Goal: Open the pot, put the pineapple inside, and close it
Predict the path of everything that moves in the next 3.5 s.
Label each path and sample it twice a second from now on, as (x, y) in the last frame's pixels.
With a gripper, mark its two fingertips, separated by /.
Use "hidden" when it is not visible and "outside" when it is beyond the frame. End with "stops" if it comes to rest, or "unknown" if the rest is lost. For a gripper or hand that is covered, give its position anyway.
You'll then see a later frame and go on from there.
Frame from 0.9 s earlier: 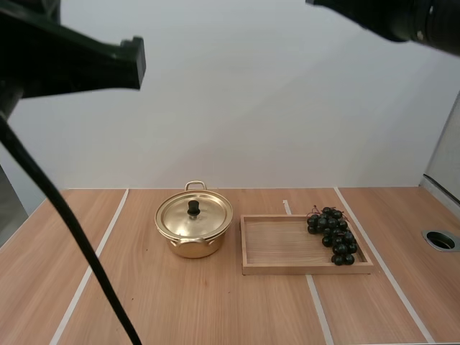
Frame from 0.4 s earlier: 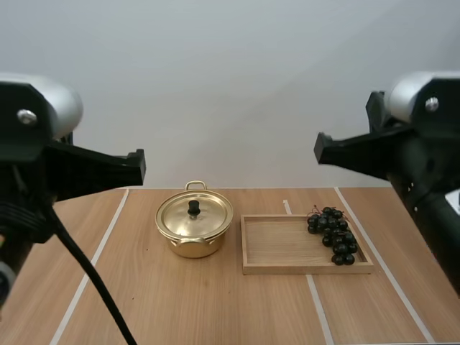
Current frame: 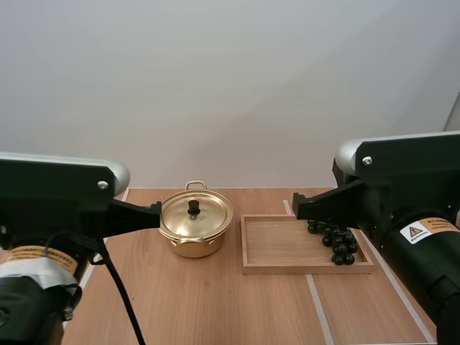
robot's left gripper: (76, 148)/(76, 148) (128, 226)/(128, 226) (133, 244)/(133, 244) (137, 247)/(137, 247) stops
robot's right gripper: (342, 157)/(342, 157) (329, 230)/(337, 230) (314, 247)/(321, 247) (321, 257)/(333, 257) (315, 257)/(327, 256) (314, 257)/(335, 257) (323, 257)/(328, 257) (326, 257)/(326, 257)

